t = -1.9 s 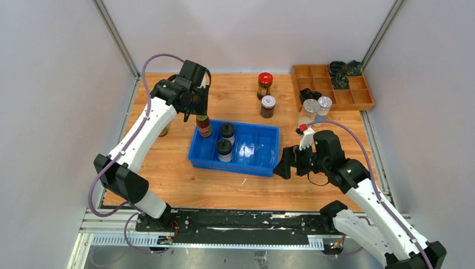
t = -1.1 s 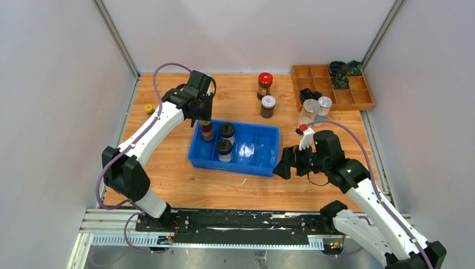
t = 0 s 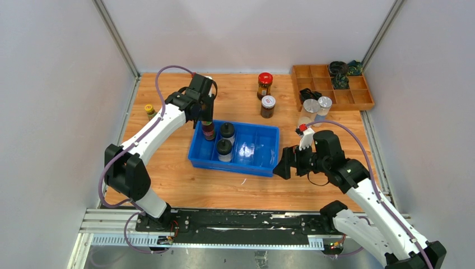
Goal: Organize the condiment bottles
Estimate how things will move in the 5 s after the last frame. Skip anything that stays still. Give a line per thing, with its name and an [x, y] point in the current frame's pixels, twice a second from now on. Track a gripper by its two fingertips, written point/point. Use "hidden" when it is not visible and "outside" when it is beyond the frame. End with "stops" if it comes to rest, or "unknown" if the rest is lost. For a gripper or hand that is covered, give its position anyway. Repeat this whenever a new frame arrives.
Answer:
robot's left gripper: [202, 117]/[210, 118] [197, 117]/[213, 118] [189, 113]/[208, 113] [180, 115]/[200, 115] [180, 118]/[199, 118] [180, 119]/[199, 119] [179, 119]/[198, 119] [177, 118]/[197, 118] [174, 118]/[196, 118] [157, 114]/[181, 110] [155, 121]/[176, 113]
robot's right gripper: [273, 171]/[290, 164] [273, 171]/[290, 164] [277, 167]/[295, 164] [270, 155]/[288, 153] [270, 155]/[283, 154] [279, 149]/[282, 149] [279, 147]/[282, 146] [277, 143]/[280, 143] [273, 144]/[287, 144] [284, 136]/[302, 136] [290, 147]/[310, 147]

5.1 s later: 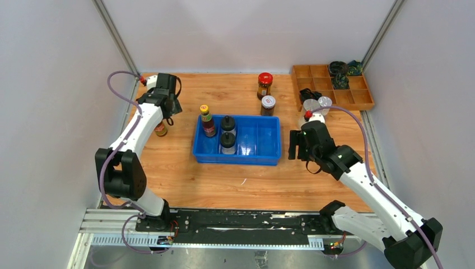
yellow-capped sauce bottle: [157, 123] [157, 123] [157, 123] [157, 123] [158, 124] [165, 129] [176, 136] [176, 132] [187, 120] [200, 130] [204, 133]
robot's left gripper: [150, 120]/[170, 111] [143, 120]/[163, 112] [140, 117]/[156, 111] [146, 114]/[155, 111] [148, 114]/[156, 110] [154, 119]/[162, 116] [166, 127]/[175, 125] [166, 122]/[175, 120] [176, 110]/[186, 109] [193, 117]/[202, 117] [197, 120]/[206, 121]
robot's right gripper: [290, 150]/[309, 150] [287, 154]/[306, 154] [285, 158]/[303, 157] [283, 159]/[300, 158] [281, 162]/[299, 161] [280, 162]/[297, 161] [279, 163]/[296, 162] [280, 165]/[296, 164] stops

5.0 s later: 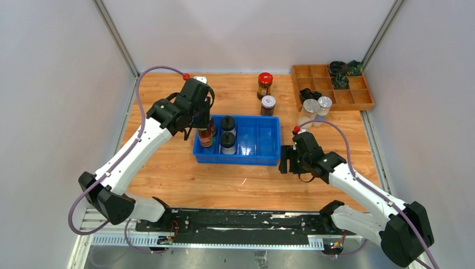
robot's left gripper: [197, 121]/[206, 121] [200, 121]/[209, 121] [199, 123]/[208, 124] [199, 127]/[208, 127] [200, 128]/[208, 128] [201, 129]/[210, 130] [202, 128]/[210, 128] [201, 129]/[210, 129] [201, 129]/[210, 129] [197, 134]/[212, 135] [191, 133]/[210, 132]

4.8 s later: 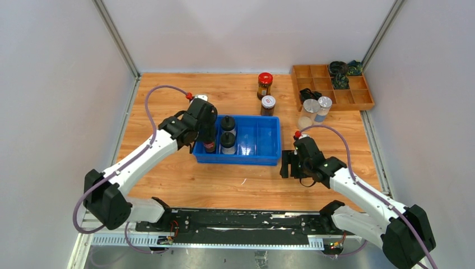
robot's left gripper: [195, 135]/[211, 135] [184, 137]/[208, 136] [184, 149]/[207, 148] [189, 150]/[210, 151] [195, 151]/[216, 153] [196, 148]/[217, 150] [202, 135]/[223, 139] [198, 139]/[219, 142] [196, 144]/[216, 147] [193, 148]/[213, 152] [191, 150]/[212, 153]
robot's right gripper: [281, 172]/[297, 172] [281, 174]/[299, 173] [281, 166]/[300, 165] [276, 167]/[296, 163] [275, 163]/[295, 159] [276, 162]/[296, 157] [277, 139]/[298, 134] [266, 112]/[288, 106] [257, 84]/[278, 78] [263, 73]/[282, 70] [255, 77]/[272, 73]

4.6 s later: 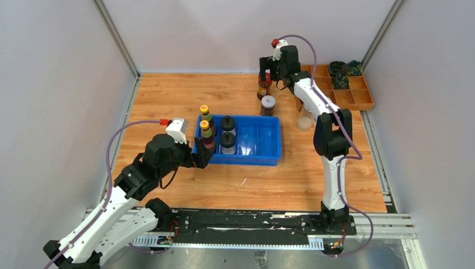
red-lidded sauce jar: [264, 86] [264, 86] [264, 86] [264, 86] [264, 84] [262, 75] [264, 88] [265, 116] [259, 137] [249, 141] [247, 141]
robot's right gripper: [259, 75]/[277, 72] [255, 78]/[272, 74] [256, 84]/[271, 80] [257, 84]/[271, 80] [258, 80]/[272, 77] [256, 70]/[271, 65] [255, 82]/[271, 74] [257, 114]/[272, 104] [250, 136]/[263, 125] [240, 139]/[252, 127] [238, 138]/[250, 127]

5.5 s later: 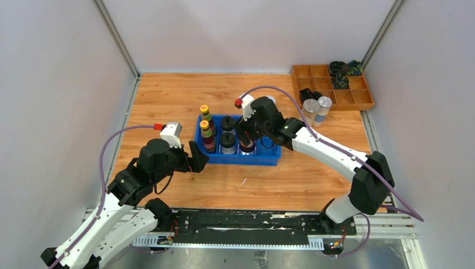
robot's right gripper: [238, 137]/[249, 126] [238, 139]/[250, 128] [240, 142]/[252, 132] [239, 141]/[251, 131] [238, 140]/[250, 130] [238, 140]/[250, 130] [239, 141]/[251, 131] [240, 142]/[252, 132] [240, 142]/[252, 133] [238, 144]/[252, 132] [243, 139]/[261, 126]

